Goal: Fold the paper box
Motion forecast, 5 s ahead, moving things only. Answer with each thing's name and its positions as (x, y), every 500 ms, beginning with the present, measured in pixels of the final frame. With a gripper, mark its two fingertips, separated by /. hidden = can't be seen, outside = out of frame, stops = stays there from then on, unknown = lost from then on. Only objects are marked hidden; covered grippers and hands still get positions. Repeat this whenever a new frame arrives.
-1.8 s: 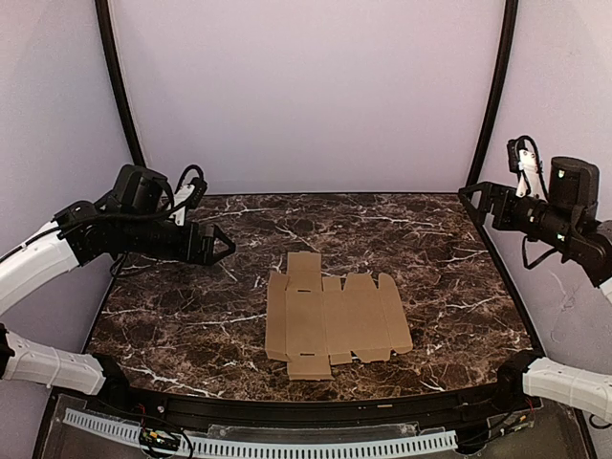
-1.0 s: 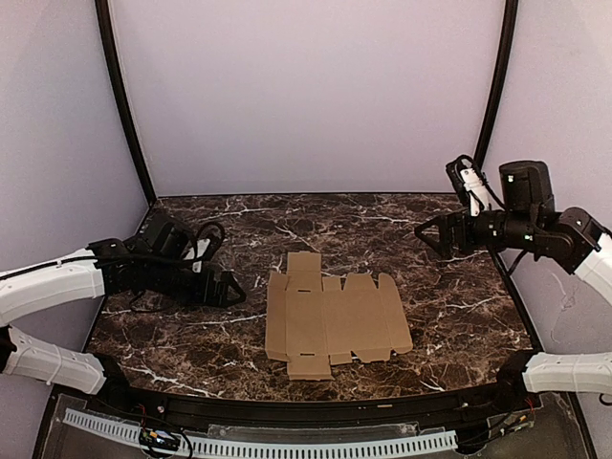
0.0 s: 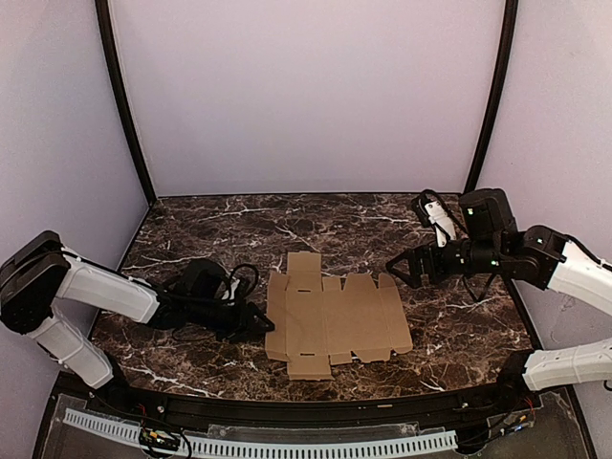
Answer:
brown cardboard box blank: (331, 317) (331, 317) (338, 300) (331, 294) (316, 301) (311, 307) (311, 309) (312, 312) (315, 299) (319, 269) (316, 269)
robot's left gripper: (263, 334)/(273, 328) (271, 339)/(274, 336) (279, 321)/(279, 321) (271, 286)/(271, 286) (257, 278)/(257, 278) (256, 283)/(256, 283) (256, 285)/(256, 285) (258, 285)/(258, 285) (230, 223)/(260, 252) (211, 259)/(244, 272) (230, 279)/(259, 289)
robot's right gripper: (388, 267)/(417, 252) (386, 267)/(415, 252) (384, 267)/(410, 248) (377, 249)/(382, 200) (330, 238)/(331, 194) (312, 242)/(314, 213) (311, 249)/(312, 231) (315, 243)/(315, 243) (333, 229)/(333, 229) (370, 217)/(370, 217) (382, 216)/(382, 216)

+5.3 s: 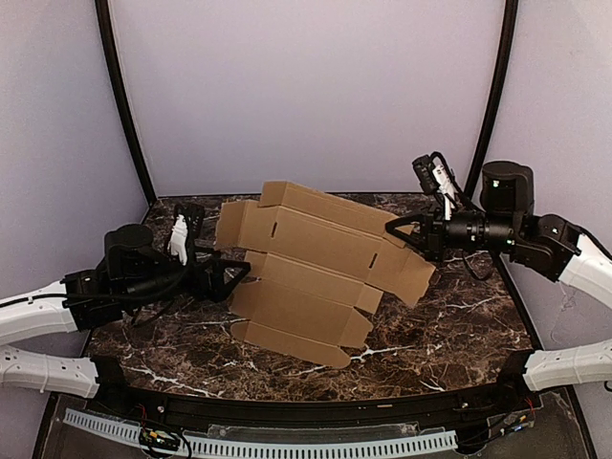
brown cardboard box blank: (314, 269) (317, 285) (314, 287) (310, 286) (306, 289) (304, 291) (306, 296) (314, 312) (309, 323) (300, 322) (297, 326)
robot's left gripper: (221, 254)/(249, 266) (222, 239)/(242, 256) (232, 251)/(232, 251) (231, 251)/(231, 251) (230, 256)/(230, 256) (228, 256)/(228, 256) (224, 252)/(229, 257) (218, 249)/(239, 258) (247, 251)/(253, 251) (253, 256)/(253, 256) (267, 273)/(267, 273)
robot's right gripper: (388, 226)/(388, 226) (387, 236)/(387, 236) (381, 240)/(382, 239) (366, 242)/(373, 212) (336, 239)/(339, 209) (329, 243)/(329, 232) (326, 242)/(326, 242) (325, 258)/(325, 258) (319, 269)/(319, 269) (312, 268)/(312, 268) (308, 275)/(308, 275)

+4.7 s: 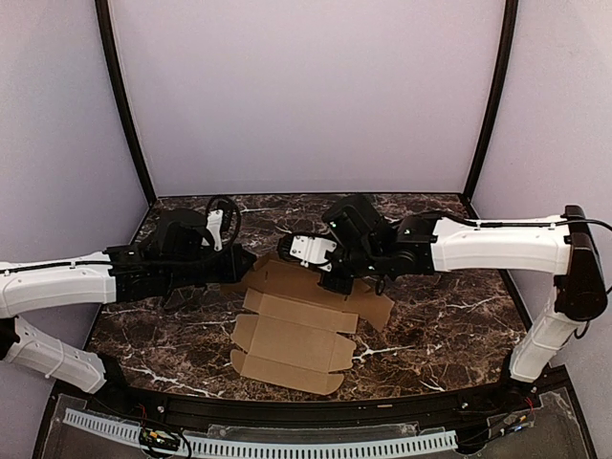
brown cardboard box blank: (299, 322) (296, 328) (299, 332) (298, 337) (296, 339) (294, 339) (293, 340) (294, 342) (299, 347) (303, 352) (304, 357)
robot's left gripper: (255, 259)/(255, 259) (272, 277)/(272, 277) (265, 274)/(265, 274) (240, 297)/(241, 297) (241, 309)/(241, 309) (241, 315)/(241, 315) (260, 312)/(260, 312) (266, 317)/(266, 317) (243, 282)/(247, 282) (211, 291)/(215, 292) (219, 323)/(226, 324)
robot's right gripper: (312, 268)/(312, 268) (307, 275)/(307, 275) (312, 283)/(312, 283) (315, 289)/(315, 289) (312, 289)/(312, 289) (310, 290)/(310, 290) (310, 289)/(310, 289) (311, 289)/(311, 289) (317, 294)/(317, 294) (311, 299)/(311, 299) (308, 302)/(308, 302)

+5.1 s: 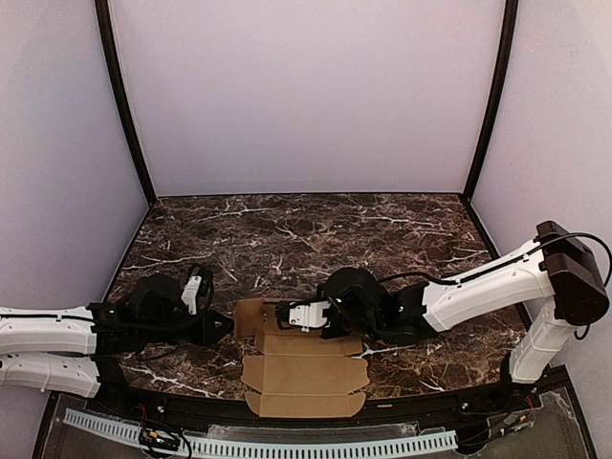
robot's left gripper: (228, 324)/(235, 324) (242, 326)/(247, 327) (250, 329)/(254, 330) (253, 324)/(257, 325) (256, 327)/(260, 328) (255, 329)/(260, 330) (244, 327)/(250, 329) (240, 334)/(249, 337) (245, 327)/(257, 333) (252, 330)/(265, 337) (257, 324)/(268, 329)
robot's right gripper: (308, 301)/(308, 301) (307, 300)/(307, 300) (306, 301)/(306, 301) (307, 306)/(307, 306) (305, 306)/(305, 306) (304, 310)/(304, 310) (300, 309)/(300, 309) (297, 310)/(297, 310) stops

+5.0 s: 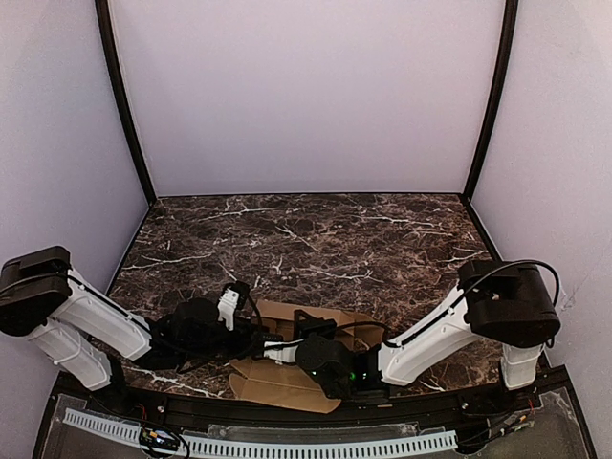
brown cardboard box blank: (300, 353) (298, 355) (300, 359) (302, 362) (305, 364) stops
robot's left gripper: (257, 324)/(268, 329) (262, 322)/(263, 322) (272, 320)/(272, 320) (278, 317)/(279, 317) (288, 324)/(288, 324) (292, 323)/(292, 323) (294, 322)/(294, 323) (289, 318)/(295, 323) (294, 316)/(301, 322) (298, 315)/(303, 318) (299, 315)/(301, 317)
robot's right gripper: (296, 314)/(296, 314) (292, 322)/(293, 315) (287, 347)/(295, 316) (302, 368)/(314, 325) (314, 312)/(321, 301) (306, 304)/(306, 304) (291, 306)/(291, 306) stops

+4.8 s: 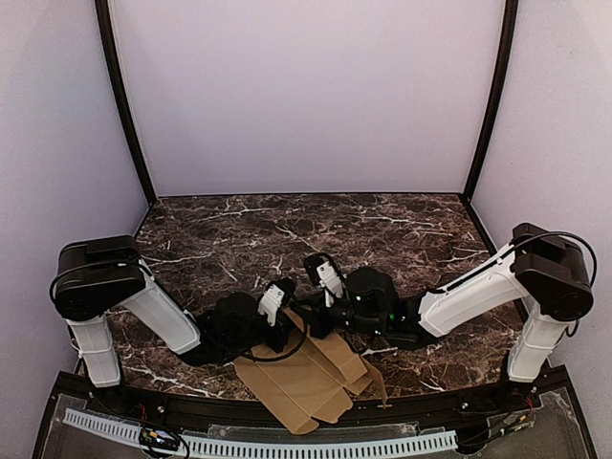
brown cardboard box blank: (308, 364) (305, 364) (302, 364) (307, 361) (300, 349) (290, 340) (286, 340) (284, 341) (285, 339) (288, 327) (286, 323)
robot's left gripper: (300, 316)/(300, 316) (296, 313)/(303, 317) (296, 311)/(300, 314) (298, 313)/(298, 313) (276, 302)/(277, 302) (258, 296)/(259, 296) (253, 301)/(253, 301) (252, 307)/(252, 307) (248, 308)/(248, 308) stops
robot's right gripper: (291, 307)/(291, 307) (292, 309)/(292, 309) (293, 309)/(293, 309) (295, 307)/(295, 307) (320, 313)/(328, 307) (346, 312)/(347, 312) (337, 315)/(337, 315) (318, 313)/(318, 313) (330, 309)/(330, 309) (353, 335)/(353, 335) (344, 309)/(344, 309)

